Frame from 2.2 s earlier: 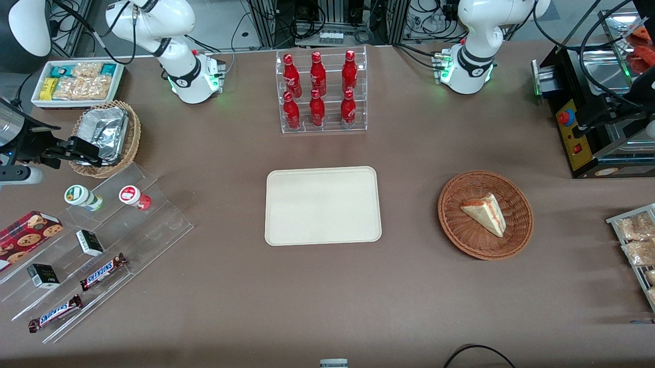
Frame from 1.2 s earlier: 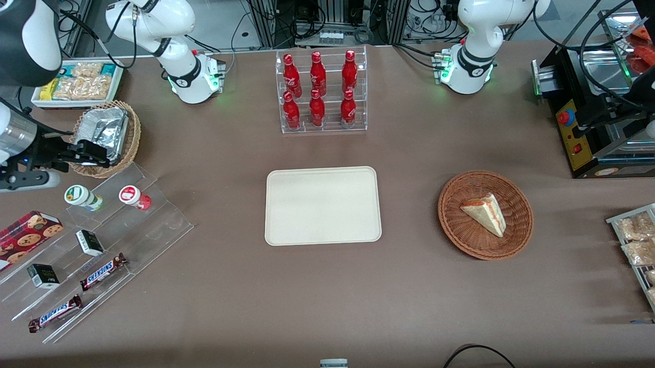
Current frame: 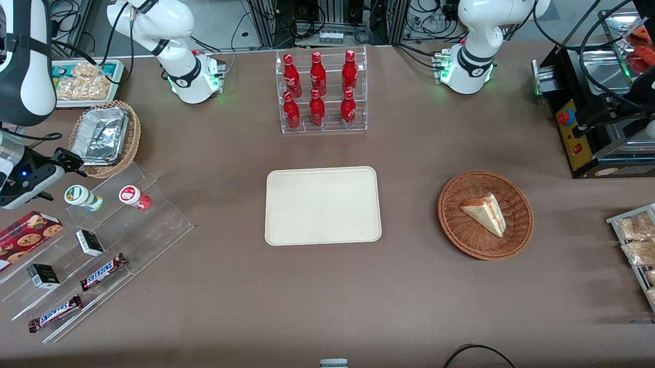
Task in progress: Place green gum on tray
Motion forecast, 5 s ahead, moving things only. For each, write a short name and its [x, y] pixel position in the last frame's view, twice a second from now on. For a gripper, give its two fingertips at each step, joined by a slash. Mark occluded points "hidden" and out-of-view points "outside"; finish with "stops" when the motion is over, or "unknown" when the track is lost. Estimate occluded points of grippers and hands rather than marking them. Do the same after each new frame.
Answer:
green and white gum bottle: [83, 197] [83, 197] [83, 197] [83, 197] [83, 197] [83, 197] [92, 197] [122, 198] hidden hidden hidden
gripper: [53, 197]/[84, 176] [50, 201]/[79, 179] [56, 203]/[84, 182] [57, 206]/[85, 185] [65, 210]/[91, 190] [72, 207]/[88, 194] [77, 205]/[94, 192] [107, 206]/[125, 194] [161, 204]/[179, 194] [215, 197]/[233, 192] [256, 197]/[274, 195]

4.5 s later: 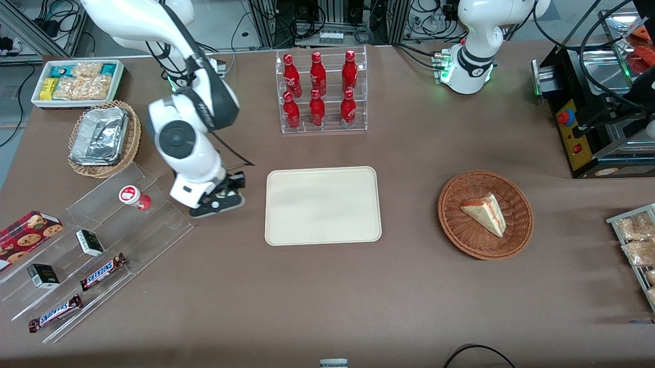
gripper: [217, 197]/[236, 192] [258, 197]/[276, 195] [289, 197]/[307, 197] [309, 196]/[326, 197] [311, 199]/[327, 200] [307, 201]/[333, 200] [308, 201]/[335, 199] [306, 201]/[333, 200] [292, 183]/[321, 182] [253, 174]/[286, 170] [199, 195]/[233, 187]

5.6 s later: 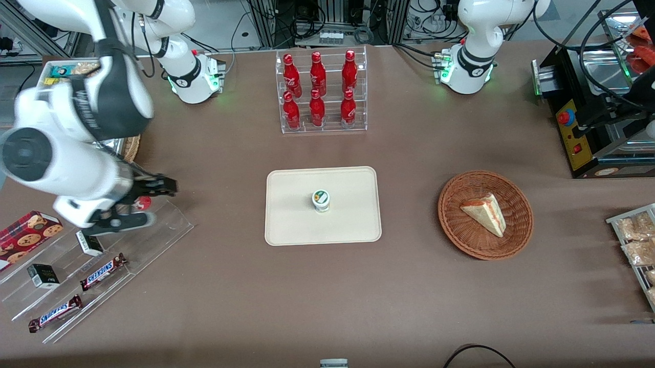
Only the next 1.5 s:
gripper: [134, 199]/[170, 193] [108, 186]/[144, 182] [92, 168]/[130, 165] [90, 144]/[128, 143]

